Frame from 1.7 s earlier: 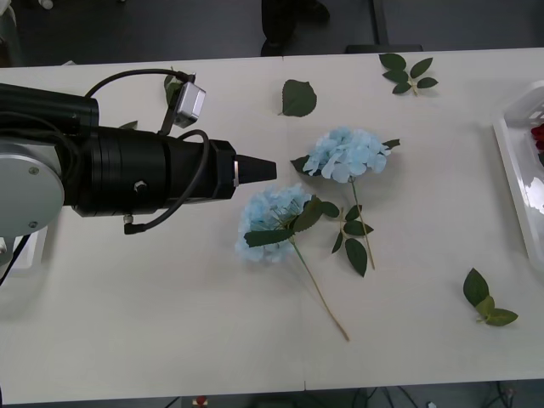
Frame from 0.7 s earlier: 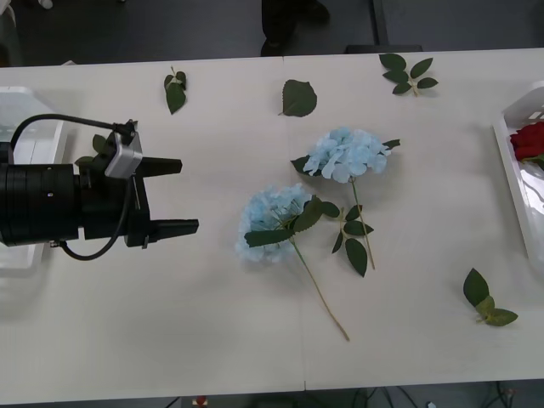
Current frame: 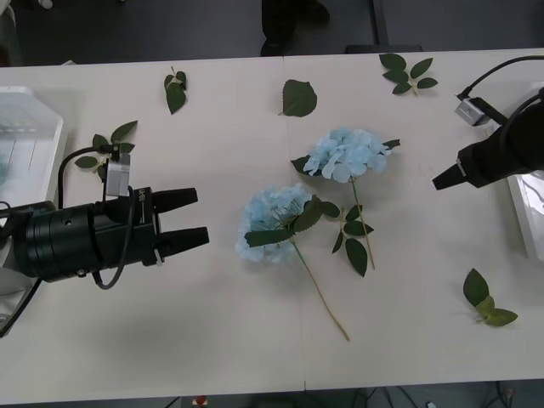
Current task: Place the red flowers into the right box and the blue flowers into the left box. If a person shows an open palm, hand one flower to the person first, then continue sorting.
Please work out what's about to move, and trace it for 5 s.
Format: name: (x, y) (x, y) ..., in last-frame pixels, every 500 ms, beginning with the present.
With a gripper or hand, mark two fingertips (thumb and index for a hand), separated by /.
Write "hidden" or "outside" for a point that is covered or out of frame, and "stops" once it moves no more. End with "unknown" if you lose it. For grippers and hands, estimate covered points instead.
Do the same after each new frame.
blue hydrangea flower: (348, 171) (348, 171) (348, 171) (348, 171) (348, 171) (348, 172) (348, 168) (337, 65) (309, 31) (246, 29) (238, 28)
robot's left gripper: (206, 232)/(197, 196) (207, 232)/(197, 197) (202, 233)/(194, 201) (196, 225)/(189, 198) (196, 229)/(191, 201) (196, 232)/(192, 203) (195, 230)/(191, 202) (194, 229)/(191, 201) (205, 216)/(201, 188) (245, 171)/(233, 144) (268, 147)/(258, 131)
robot's right gripper: (438, 183)/(470, 171) (387, 190)/(423, 178) (361, 192)/(400, 181) (342, 195)/(381, 185) (335, 199)/(371, 191) (351, 196)/(359, 194) (352, 193)/(352, 193) (337, 103)/(338, 103) (304, 65)/(304, 65) (240, 70)/(240, 70) (224, 71)/(224, 71)

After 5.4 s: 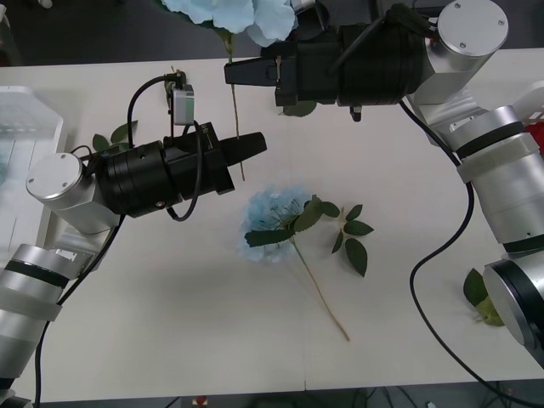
blue hydrangea flower: (230, 27) (227, 28) (161, 42) (81, 59) hidden hidden hidden (8, 209) stops
blue hydrangea flower: (285, 238) (285, 238) (285, 238) (285, 238) (285, 238) (285, 238) (285, 238) (285, 238) (285, 238) (285, 237) (278, 197)
robot's left gripper: (264, 140)/(264, 139) (264, 140)/(264, 139) (227, 140)/(227, 139) (79, 140)/(79, 140) outside outside outside outside (22, 203)/(3, 184) (88, 213)/(76, 188) (114, 235)/(101, 195)
robot's right gripper: (224, 69)/(224, 69) (220, 62)/(228, 58) (240, 86)/(253, 79) (314, 139)/(335, 127) (350, 212)/(380, 183) (351, 266)/(383, 232) (314, 277)/(350, 246) (293, 272)/(332, 251) (283, 264)/(322, 245) (293, 256)/(313, 244) (299, 249)/(299, 249)

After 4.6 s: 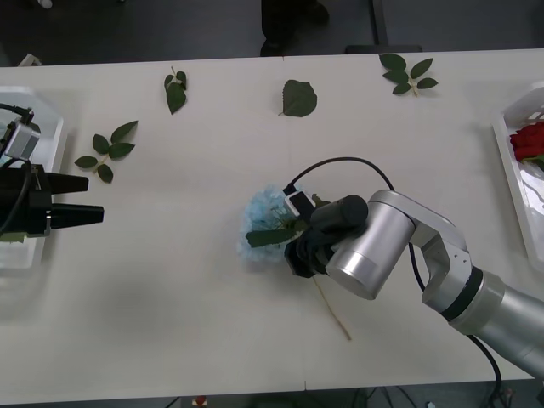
blue hydrangea flower: (286, 237) (276, 187) (257, 127) (206, 48) (243, 8) hidden hidden hidden hidden hidden hidden
human hand: outside outside outside (226, 59)/(262, 82) (213, 64)/(252, 99) (227, 25)/(218, 22) outside outside outside outside outside
robot's left gripper: (100, 213)/(87, 186) (117, 244)/(105, 202) (134, 249)/(123, 212) (136, 247)/(125, 211) stops
robot's right gripper: (297, 253)/(310, 245) (295, 246)/(296, 246) (271, 143)/(272, 143) (224, 77)/(225, 77) outside outside outside outside outside outside (364, 101)/(367, 59)

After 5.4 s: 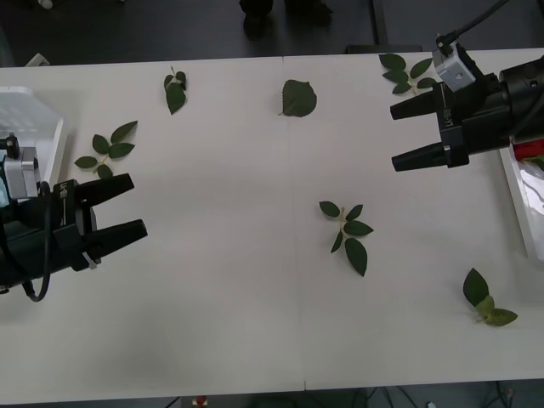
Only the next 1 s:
robot's left gripper: (142, 225)/(131, 183) (172, 243)/(162, 188) (168, 247)/(159, 190)

